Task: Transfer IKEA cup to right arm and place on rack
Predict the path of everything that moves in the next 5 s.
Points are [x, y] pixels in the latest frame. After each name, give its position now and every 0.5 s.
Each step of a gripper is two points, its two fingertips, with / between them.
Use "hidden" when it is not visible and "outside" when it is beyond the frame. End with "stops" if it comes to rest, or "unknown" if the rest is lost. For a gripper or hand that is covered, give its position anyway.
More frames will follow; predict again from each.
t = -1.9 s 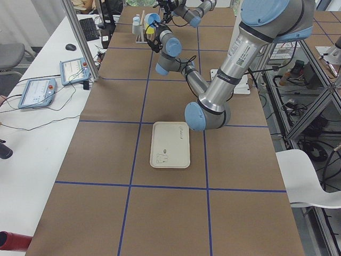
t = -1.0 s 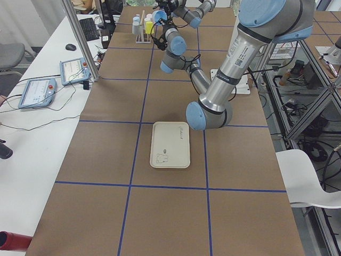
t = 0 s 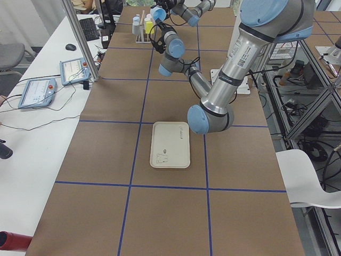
light blue cup: [158, 14] [147, 12] [138, 10] [133, 9] [130, 8] [133, 10] [136, 11] [137, 14] [137, 17] stops
robot's left gripper: [167, 32]/[159, 21] [154, 58]/[148, 43] [136, 88]/[135, 72] [120, 115]/[123, 100] [121, 146]/[128, 132] [130, 155]/[137, 139] [137, 155]/[143, 138] [138, 155]/[144, 139] [139, 156]/[145, 140] [141, 161]/[146, 144] [142, 165]/[146, 148]
robot's right gripper: [151, 8]/[155, 19] [145, 8]/[146, 15] [133, 6]/[135, 8] [127, 7]/[128, 5] [126, 7]/[129, 4] [129, 9]/[131, 6] [132, 10]/[134, 6] [133, 10]/[135, 7] [134, 10]/[136, 6] [137, 2]/outside outside

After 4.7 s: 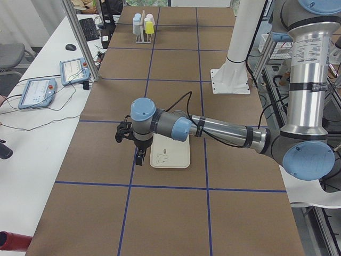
robot's left gripper: [141, 163]/[146, 146] [143, 167]/[147, 149] [145, 169]/[149, 151] [150, 171]/[152, 153] [151, 171]/[153, 153] [155, 171]/[156, 153] [158, 172]/[159, 154] [156, 170]/[158, 152] [156, 169]/[158, 151] [155, 166]/[157, 148] [155, 165]/[157, 147]
robot's right gripper: outside [155, 1]/outside [161, 7]/[161, 3] [166, 10]/[165, 6] stops

